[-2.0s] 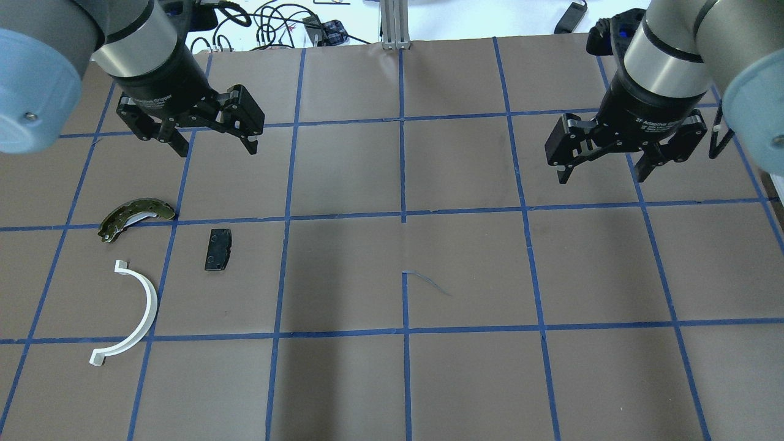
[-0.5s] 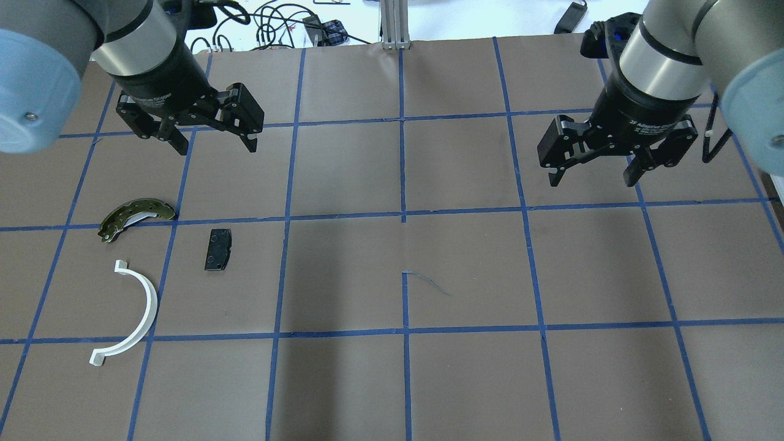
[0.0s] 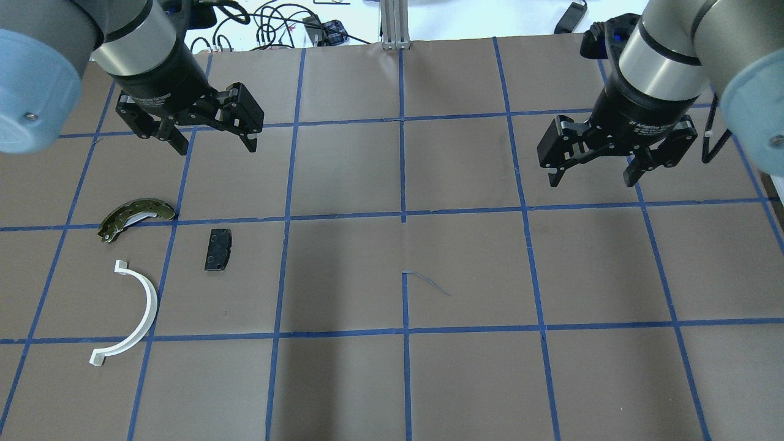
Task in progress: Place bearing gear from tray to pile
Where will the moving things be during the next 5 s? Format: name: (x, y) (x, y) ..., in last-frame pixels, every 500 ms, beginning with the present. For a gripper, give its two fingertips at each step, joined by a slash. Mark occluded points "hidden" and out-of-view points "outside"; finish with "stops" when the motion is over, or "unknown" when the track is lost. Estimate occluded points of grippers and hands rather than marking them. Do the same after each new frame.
robot's right gripper: (554, 181)/(624, 181) (556, 178)/(625, 178) (621, 167)/(688, 166) (707, 163)/(762, 147) outside outside outside outside outside outside outside

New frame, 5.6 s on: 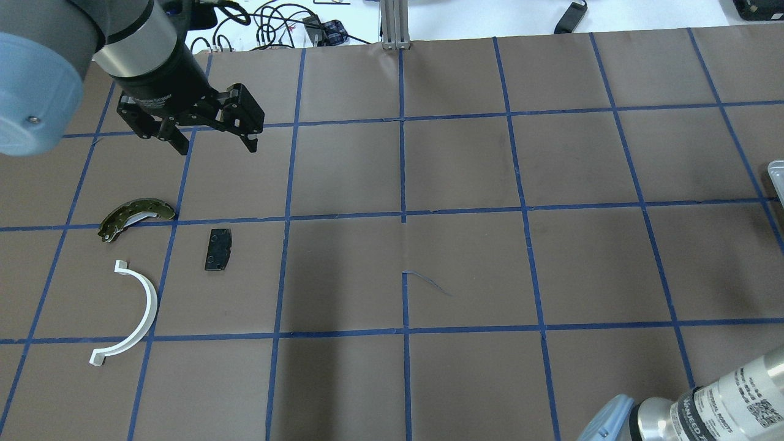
small black bearing gear: hidden hidden hidden (659, 153) (554, 161) (474, 193) (413, 223) (382, 240) (374, 245) stops
robot's left gripper: (190, 150)/(252, 147) (190, 150)/(252, 146) (190, 150)/(252, 146) (187, 143)/(249, 139) (182, 139)/(244, 135) (174, 126)/(238, 122) (176, 134)/(241, 131) (181, 139)/(244, 137) (182, 137)/(244, 139) (216, 188)/(267, 185) (255, 227)/(301, 226)
robot's right gripper: outside outside (780, 176)/(782, 167) (659, 153)/(665, 145) (554, 159)/(562, 153) (473, 195)/(483, 190) (415, 223)/(426, 219) (377, 239)/(388, 235) (366, 238)/(400, 225) (425, 198)/(466, 182) (521, 177)/(560, 160)

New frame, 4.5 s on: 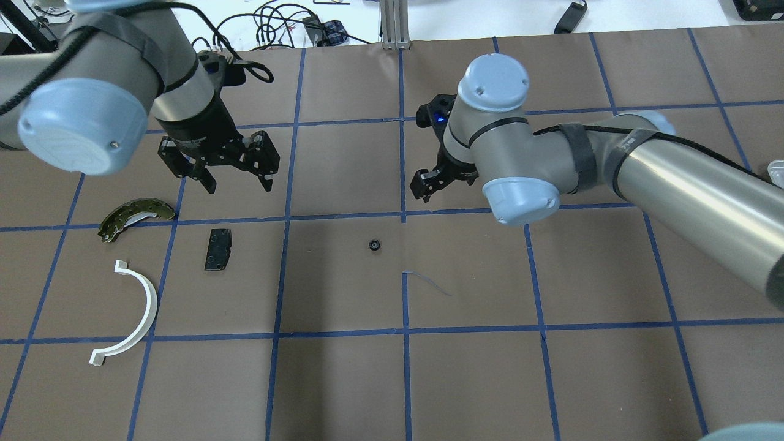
small black bearing gear: (375, 246) (375, 246) (375, 246) (375, 246) (375, 246) (375, 246) (373, 241) (341, 225) (275, 204) (215, 235) (186, 258)
robot's left gripper: (217, 189)/(267, 186) (255, 228)/(301, 226) (300, 234)/(343, 235) (347, 231)/(390, 232) (353, 239)/(395, 241) (354, 243)/(395, 245) (368, 246)/(382, 246) (347, 225)/(361, 226) (267, 207)/(282, 208) (205, 235)/(219, 238) (177, 259)/(191, 262)
robot's right gripper: (426, 197)/(467, 182) (523, 177)/(561, 159) (630, 179)/(663, 156) (759, 190)/outside outside outside outside outside outside outside outside

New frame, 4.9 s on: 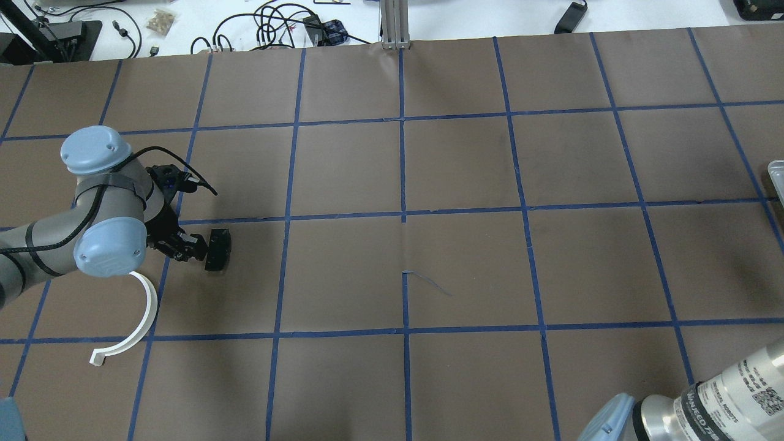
small black bearing gear: hidden hidden hidden (752, 164) (655, 171) (561, 181) (474, 204) (417, 227) (386, 241) (364, 251) (364, 251)
robot's left gripper: (178, 257)/(191, 260) (175, 261)/(194, 265) (160, 246)/(201, 255) (173, 200)/(223, 203) (191, 172)/(252, 169) (184, 151)/(247, 149) (182, 142)/(245, 141) (182, 142)/(245, 142) (182, 143)/(245, 142) (183, 144)/(245, 143) (207, 168)/(265, 166)
robot's right gripper: outside outside outside (759, 165)/(765, 158) (664, 164)/(673, 159) (561, 182)/(571, 179) (469, 204)/(480, 201) (399, 233)/(410, 231) (365, 247)/(377, 245) (367, 221)/(406, 216) (437, 180)/(483, 179)

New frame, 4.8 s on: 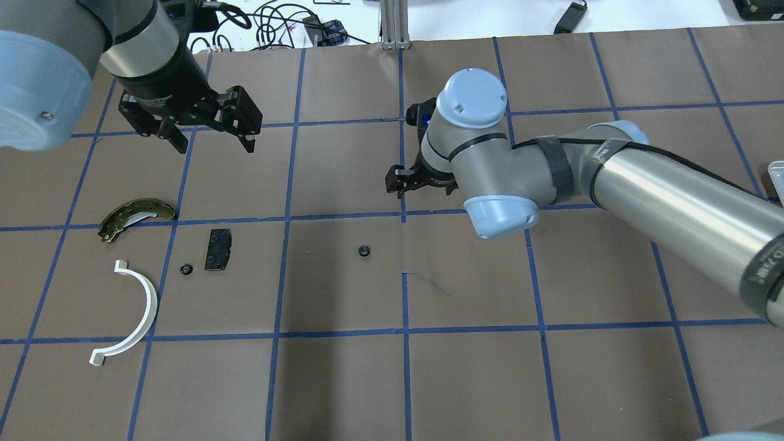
small black bearing gear: (364, 251) (364, 251) (364, 251) (364, 251) (364, 251) (362, 251) (358, 246) (308, 226) (218, 221) (192, 237) (184, 241)
robot's left gripper: (189, 149)/(250, 148) (239, 209)/(290, 207) (269, 252)/(314, 252) (317, 250)/(360, 249) (336, 252)/(378, 251) (346, 248)/(372, 247) (352, 243)/(365, 242) (308, 223)/(321, 224) (213, 220)/(226, 221) (181, 234)/(193, 236) (174, 232)/(198, 236)
robot's right gripper: (401, 194)/(446, 191) (481, 171)/(530, 172) (528, 165)/(587, 167) (542, 158)/(606, 160) (548, 159)/(613, 160) stops

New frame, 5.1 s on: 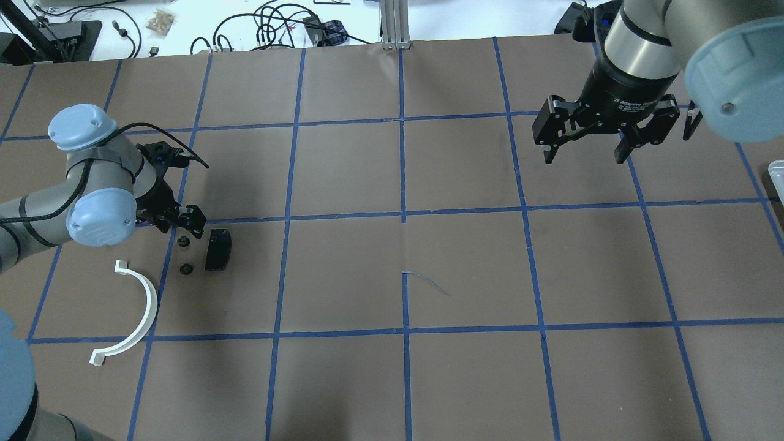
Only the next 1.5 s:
robot's left gripper: (171, 231)/(199, 235) (154, 193)/(200, 193) (172, 143)/(231, 139) (183, 137)/(246, 135)

